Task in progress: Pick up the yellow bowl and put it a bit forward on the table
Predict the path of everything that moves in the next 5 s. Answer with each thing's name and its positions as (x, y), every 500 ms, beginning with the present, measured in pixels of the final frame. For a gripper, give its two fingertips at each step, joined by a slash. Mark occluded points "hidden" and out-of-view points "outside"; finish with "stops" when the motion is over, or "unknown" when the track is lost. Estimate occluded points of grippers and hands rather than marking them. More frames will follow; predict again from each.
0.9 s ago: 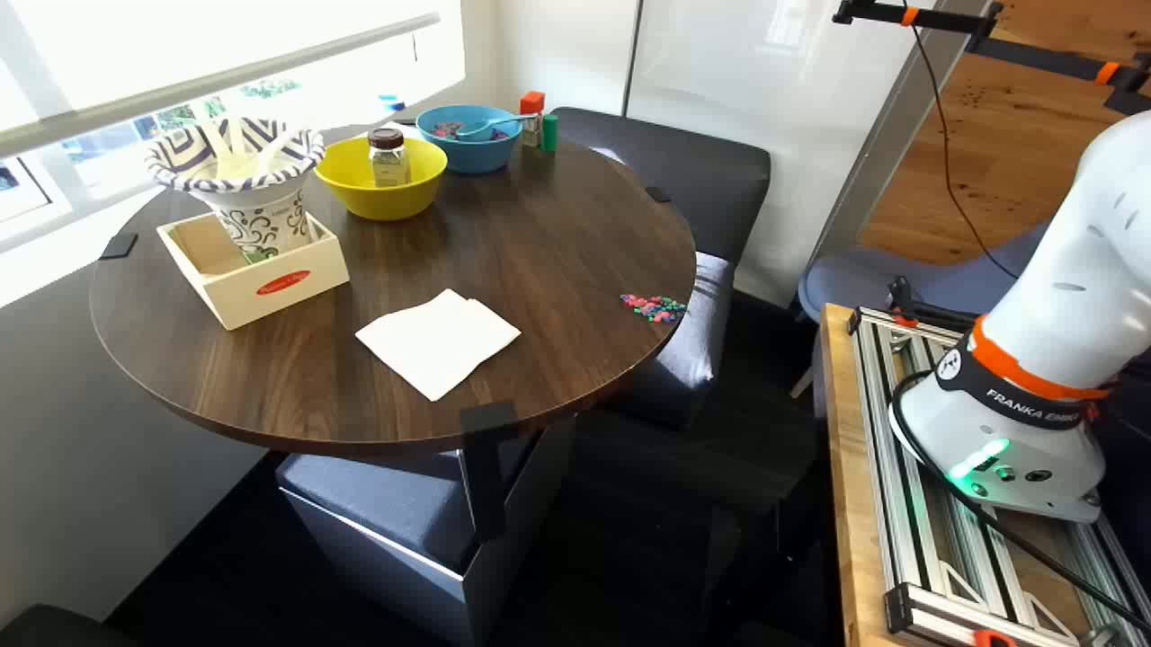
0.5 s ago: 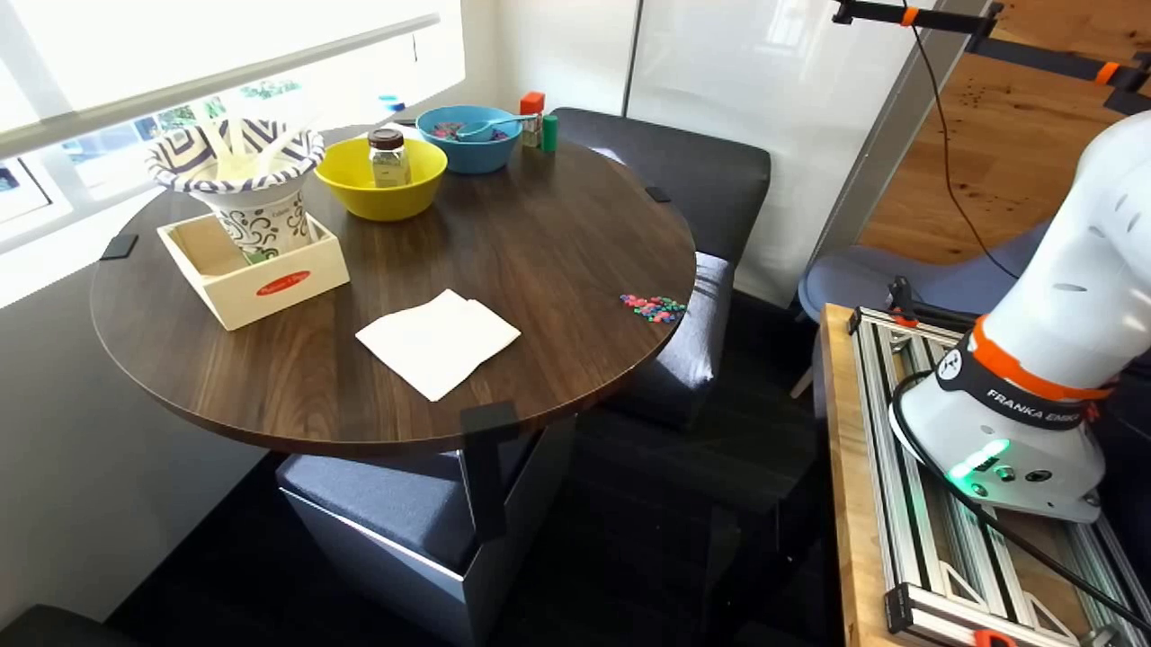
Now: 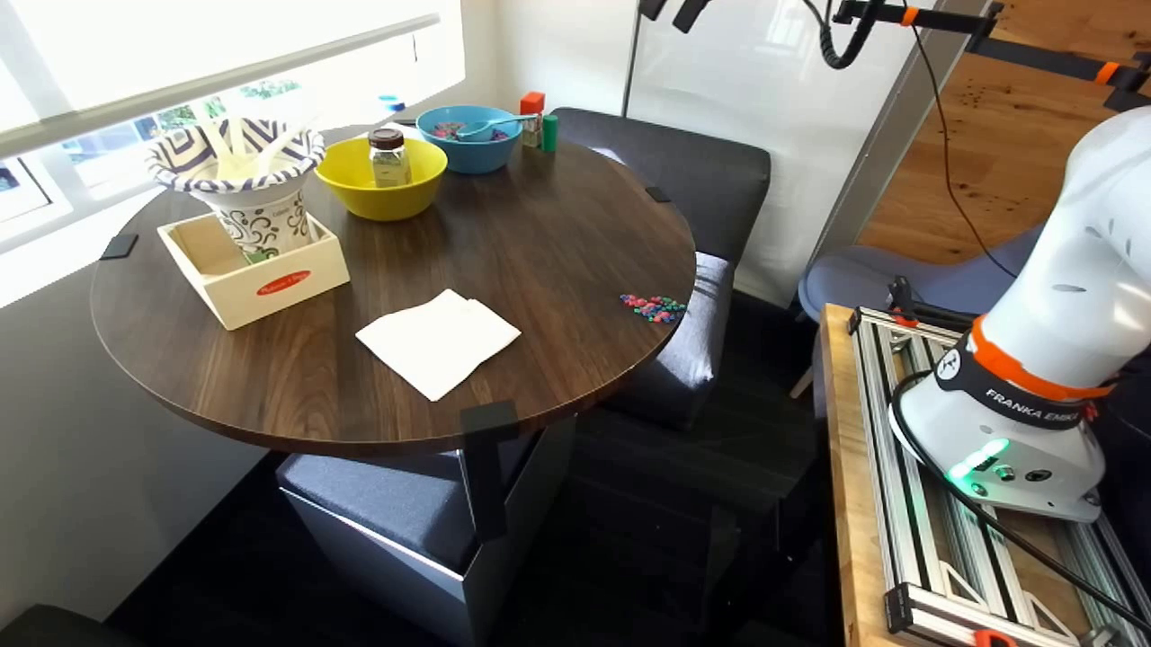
yellow bowl: (381, 176) (381, 176) (381, 176) (381, 176) (381, 176) (381, 176) (381, 176) (380, 176) (375, 173) (371, 160) (365, 138)
glass jar with dark lid: (388, 162) (388, 162) (388, 162) (388, 162) (388, 162) (388, 162) (388, 162) (388, 162) (384, 159) (373, 146) (362, 122)
gripper: (679, 28)/(650, 18) (633, 40)/(592, 27) (633, 69)/(586, 55) (566, 142)/(506, 137) (558, 138)/(494, 128) (500, 154)/(433, 133) (479, 173)/(419, 151) (466, 185)/(426, 172) (440, 181)/(433, 178) (429, 169)/(426, 168) (418, 145)/(415, 143)

